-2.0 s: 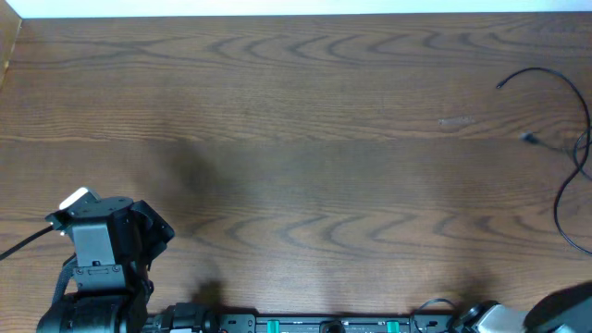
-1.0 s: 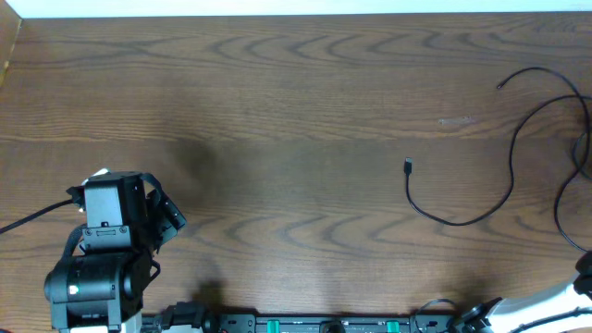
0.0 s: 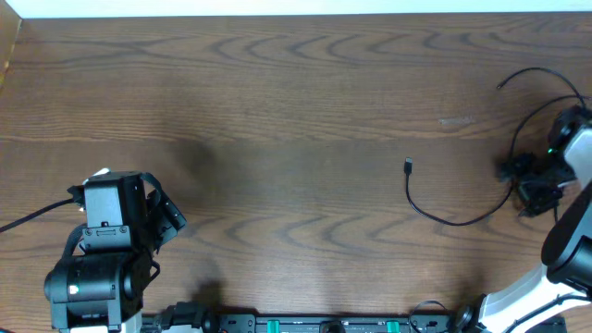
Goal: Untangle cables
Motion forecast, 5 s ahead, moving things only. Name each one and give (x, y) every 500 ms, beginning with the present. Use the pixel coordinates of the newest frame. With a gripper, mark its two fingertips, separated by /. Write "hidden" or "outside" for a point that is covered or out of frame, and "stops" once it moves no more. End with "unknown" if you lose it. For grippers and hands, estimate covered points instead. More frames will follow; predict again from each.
black cable with USB plug: (500, 176) (495, 170) (540, 136) hidden hidden hidden hidden hidden hidden hidden hidden
robot's left gripper: (123, 230)/(166, 202) (123, 230)/(166, 202) (123, 231)/(166, 203) (124, 232)/(167, 205) (124, 232)/(167, 204) (129, 226)/(174, 203) (127, 228)/(173, 206) (126, 232)/(172, 210) (125, 231)/(172, 210) (124, 235)/(171, 214) (122, 237)/(169, 216)
robot's right gripper: (500, 182)/(520, 212) (499, 194)/(499, 194) (566, 106)/(566, 106) outside outside outside (572, 78)/outside (511, 168)/(561, 144) (416, 280)/(493, 233) (428, 326)/(502, 289) outside

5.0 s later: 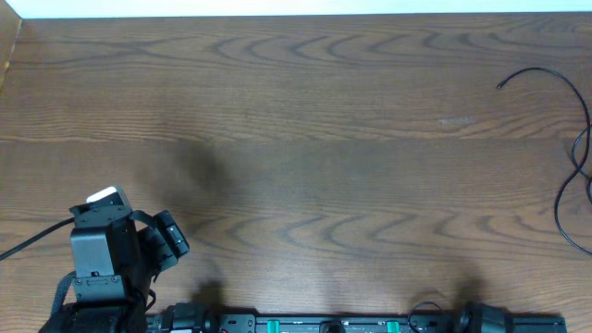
robot's right gripper: outside outside outside/(509, 327) (448, 236)/(518, 210) (476, 182)/(532, 184) (467, 187)/(513, 197) (464, 188)/(506, 201) (455, 195)/(496, 210) (437, 192)/(480, 196) (432, 192)/(475, 192) (432, 192)/(475, 192)

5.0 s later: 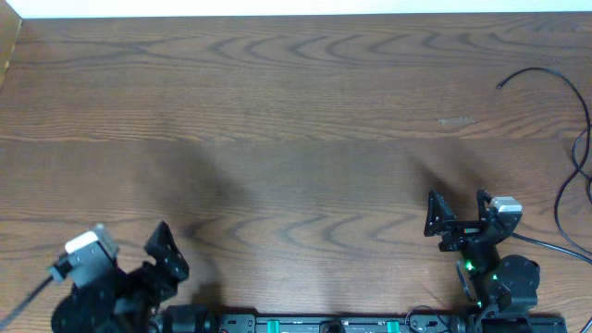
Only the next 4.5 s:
robot's left gripper: (117, 243)/(162, 223) (156, 243)/(196, 231) (180, 196)/(220, 196) (190, 168)/(232, 180) (203, 174)/(246, 192) (192, 177)/(236, 185) (182, 185)/(225, 187) stops

